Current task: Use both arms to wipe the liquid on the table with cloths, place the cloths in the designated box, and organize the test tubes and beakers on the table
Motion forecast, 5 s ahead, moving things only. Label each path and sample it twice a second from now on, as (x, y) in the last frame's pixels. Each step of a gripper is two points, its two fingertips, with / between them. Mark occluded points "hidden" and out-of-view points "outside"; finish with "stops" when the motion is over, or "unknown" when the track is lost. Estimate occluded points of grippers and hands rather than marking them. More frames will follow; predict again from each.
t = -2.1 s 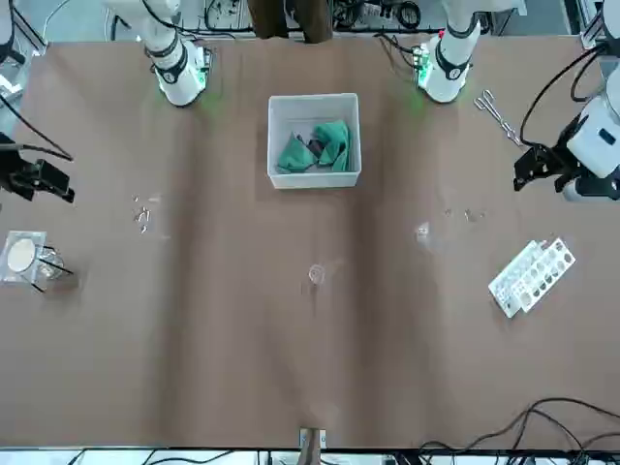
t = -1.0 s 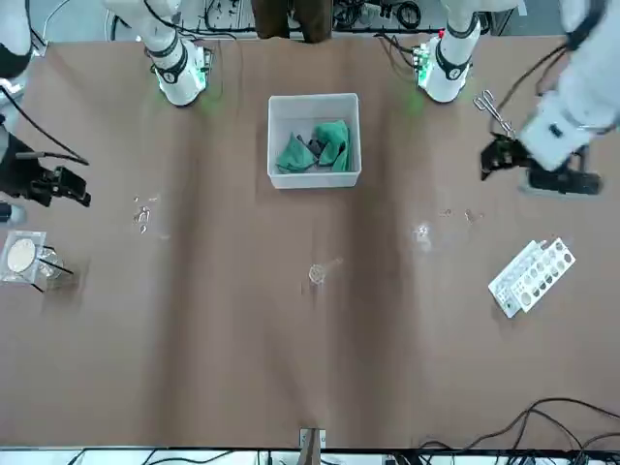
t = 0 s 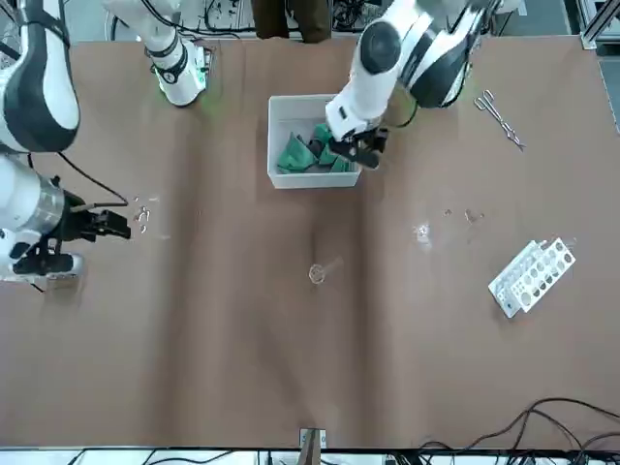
green cloth: (331, 145) (331, 145) (331, 146) (331, 148) (331, 149) (332, 150) (337, 151) (373, 178) (412, 199) (422, 215) (449, 213)
left gripper: (131, 230)/(129, 237) (142, 233)/(140, 241) (152, 245)/(150, 254) (147, 251)/(145, 259) (144, 253)/(141, 262) (142, 254)/(139, 262) (145, 253)/(142, 262) (194, 218)/(190, 228) (267, 165)/(263, 176) (307, 131)/(291, 135) (314, 150)/(291, 152)
right gripper: (331, 148)/(345, 158) (316, 157)/(335, 168) (314, 154)/(334, 164) (317, 152)/(332, 160) (321, 153)/(328, 159) (322, 153)/(328, 158) (326, 153)/(332, 158) (369, 180)/(375, 183) (413, 209)/(418, 213) (428, 221)/(433, 226) (455, 217)/(460, 222)

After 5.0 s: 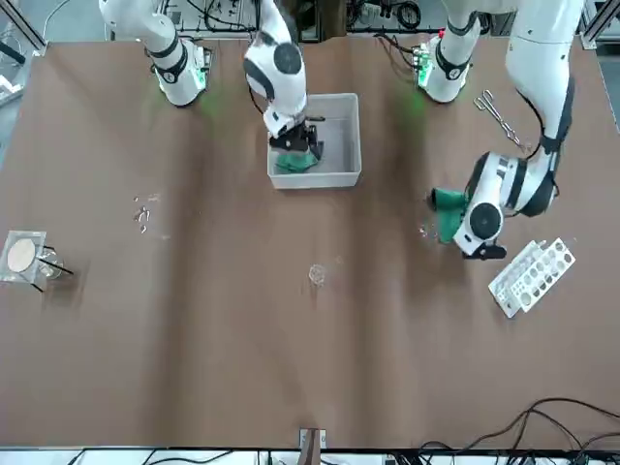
green cloth: (449, 213) (469, 201) (470, 205) (463, 221) hidden hidden hidden (471, 188) (428, 173) (386, 158) (368, 154)
green cloth: (299, 154) (299, 154) (299, 154) (285, 161) (250, 179) (213, 192) (177, 204) (151, 209) (141, 205) (131, 201) (126, 198)
left gripper: (314, 150)/(291, 152) (311, 155)/(293, 159) (306, 155)/(297, 159) (291, 163)/(285, 166) (259, 180)/(252, 184) (223, 191)/(217, 196) (186, 201)/(182, 207) (160, 205)/(157, 212) (148, 199)/(147, 206) (137, 193)/(138, 200) (131, 190)/(132, 197)
right gripper: (455, 217)/(460, 222) (476, 202)/(481, 207) (473, 206)/(478, 210) (445, 236)/(451, 239) (409, 268)/(415, 271) (438, 242)/(444, 245) (468, 215)/(473, 218) (469, 191)/(475, 195) (429, 173)/(435, 176) (389, 154)/(395, 158) (368, 153)/(378, 155)

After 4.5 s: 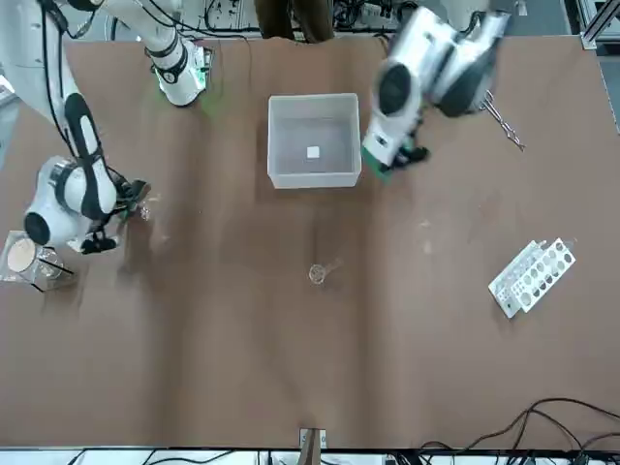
green cloth: (386, 158) (368, 154) (350, 150) (335, 147) stops
green cloth: (131, 201) (126, 198) (120, 196) (122, 193) (146, 196) (145, 216) (122, 214) (135, 219) (159, 232) (102, 246) (93, 245)
left gripper: (137, 193)/(138, 200) (131, 190)/(132, 197) (125, 187)/(127, 194) (126, 185)/(128, 192) (151, 189)/(152, 196) (151, 208)/(152, 215) (128, 205)/(130, 213) (141, 210)/(143, 218) (166, 224)/(168, 232) (107, 238)/(109, 246) (97, 237)/(101, 246)
right gripper: (389, 154)/(395, 158) (368, 153)/(378, 155) (346, 151)/(360, 153) (334, 161)/(351, 163) (350, 212)/(363, 217) (329, 241)/(336, 251) (330, 254)/(336, 264) (328, 257)/(334, 266) stops

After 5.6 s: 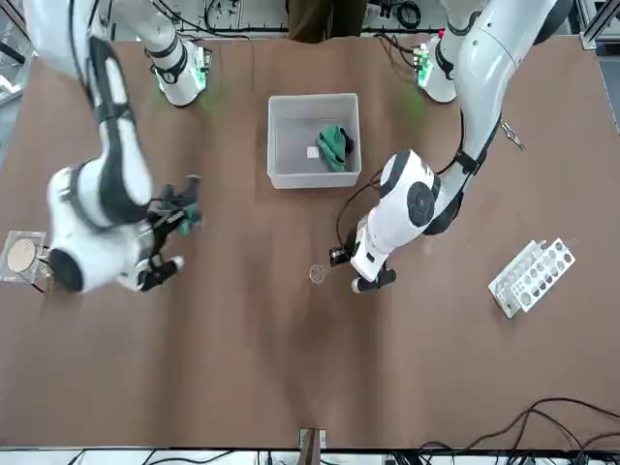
green cloth: (187, 208) (244, 158) (287, 129) (300, 130) stops
clear glass test tube: (328, 268) (328, 268) (345, 254) (407, 246) (495, 244) (551, 241) (566, 242) (568, 243) (566, 246) stops
left gripper: (189, 201)/(193, 208) (248, 149)/(250, 157) (291, 118)/(288, 126) (302, 118)/(295, 136) (282, 178)/(258, 202) (281, 217)/(256, 243) (274, 221)/(251, 253) (274, 221)/(259, 260) (287, 222)/(282, 262) (290, 246)/(288, 284) (298, 256)/(295, 291)
right gripper: (330, 261)/(333, 265) (331, 257)/(334, 262) (349, 241)/(352, 245) (406, 239)/(409, 244) (493, 236)/(496, 241) (553, 230)/(556, 235) (569, 232)/(573, 238) (571, 233)/(575, 239) (569, 237)/(573, 243) (566, 245)/(571, 251) (557, 230)/(563, 238)

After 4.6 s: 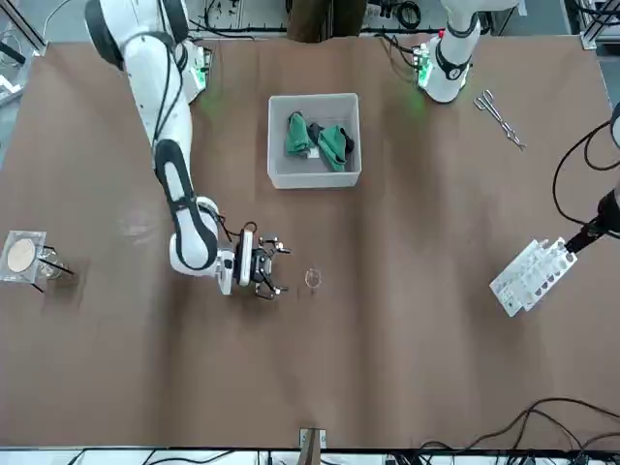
small glass beaker: (313, 278) (313, 278) (314, 276) (316, 273) (317, 268) (306, 279) (260, 293) (195, 302) (130, 290) (65, 262) (22, 237)
left gripper: (291, 252)/(288, 290) (299, 257)/(297, 292) (312, 254)/(310, 289) (325, 252)/(323, 287) (330, 258)/(327, 280) (319, 275)/(317, 289) (273, 287)/(271, 303) (207, 294)/(207, 312) (144, 280)/(143, 299) (82, 253)/(80, 273) (40, 229)/(34, 248)
right gripper: (565, 246)/(571, 253) (555, 226)/(561, 234) (538, 207)/(542, 215) (520, 188)/(524, 196) (517, 187)/(519, 195) stops

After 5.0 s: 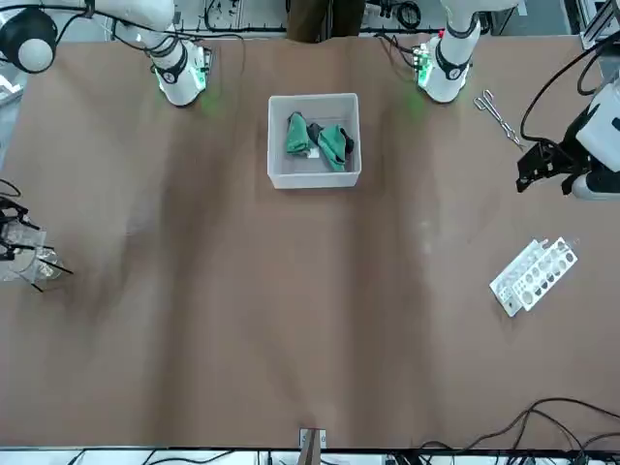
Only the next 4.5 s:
small glass beaker: (22, 237) (19, 241) (15, 242) (15, 247) (14, 248) (12, 245) stops
left gripper: (40, 229)/(34, 248) (36, 234)/(28, 253) (30, 235)/(21, 254) (31, 241)/(22, 261) (31, 242)/(18, 266) (29, 233)/(9, 265) (15, 216)/(1, 249) (15, 220)/(3, 260) (50, 250)/(41, 294) (105, 283)/(97, 326)

